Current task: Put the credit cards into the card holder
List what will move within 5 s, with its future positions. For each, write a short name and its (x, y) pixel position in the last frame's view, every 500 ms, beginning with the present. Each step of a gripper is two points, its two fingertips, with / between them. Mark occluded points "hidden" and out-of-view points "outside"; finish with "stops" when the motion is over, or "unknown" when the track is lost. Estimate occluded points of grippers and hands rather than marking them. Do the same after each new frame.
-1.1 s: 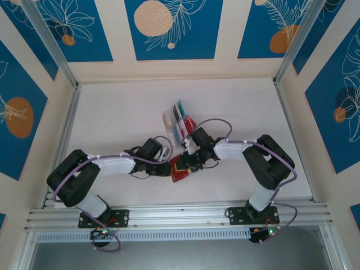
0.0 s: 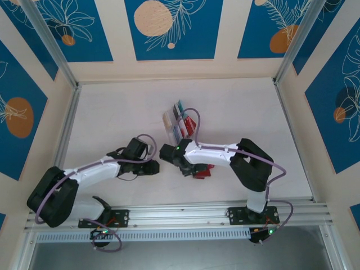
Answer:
robot's left gripper: (152, 170)/(158, 169) (154, 168)/(164, 167) (176, 163)/(186, 165) (179, 166)/(189, 168) stops
robot's right gripper: (193, 169)/(203, 165) (200, 158)/(209, 157) (206, 162)/(211, 162) (207, 162)/(210, 163) (207, 163)/(207, 163) (204, 163)/(205, 163) (200, 165)/(201, 165) (198, 164)/(198, 164) stops

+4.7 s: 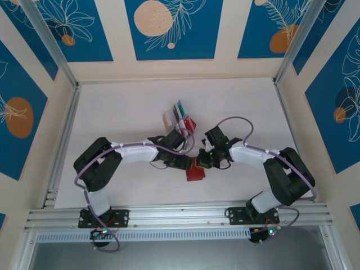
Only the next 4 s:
robot's left gripper: (181, 166)/(190, 168) (181, 166)/(190, 168) (180, 165)/(189, 166) (133, 134)/(152, 133) (103, 133)/(125, 132) (100, 133)/(120, 132) (101, 129)/(121, 128) (109, 128)/(128, 130) (109, 126)/(128, 129)
robot's right gripper: (197, 166)/(198, 166) (197, 166)/(197, 166) (194, 164)/(200, 166) (208, 132)/(227, 138) (241, 136)/(261, 141) (232, 127)/(250, 129) (228, 126)/(246, 127) stops

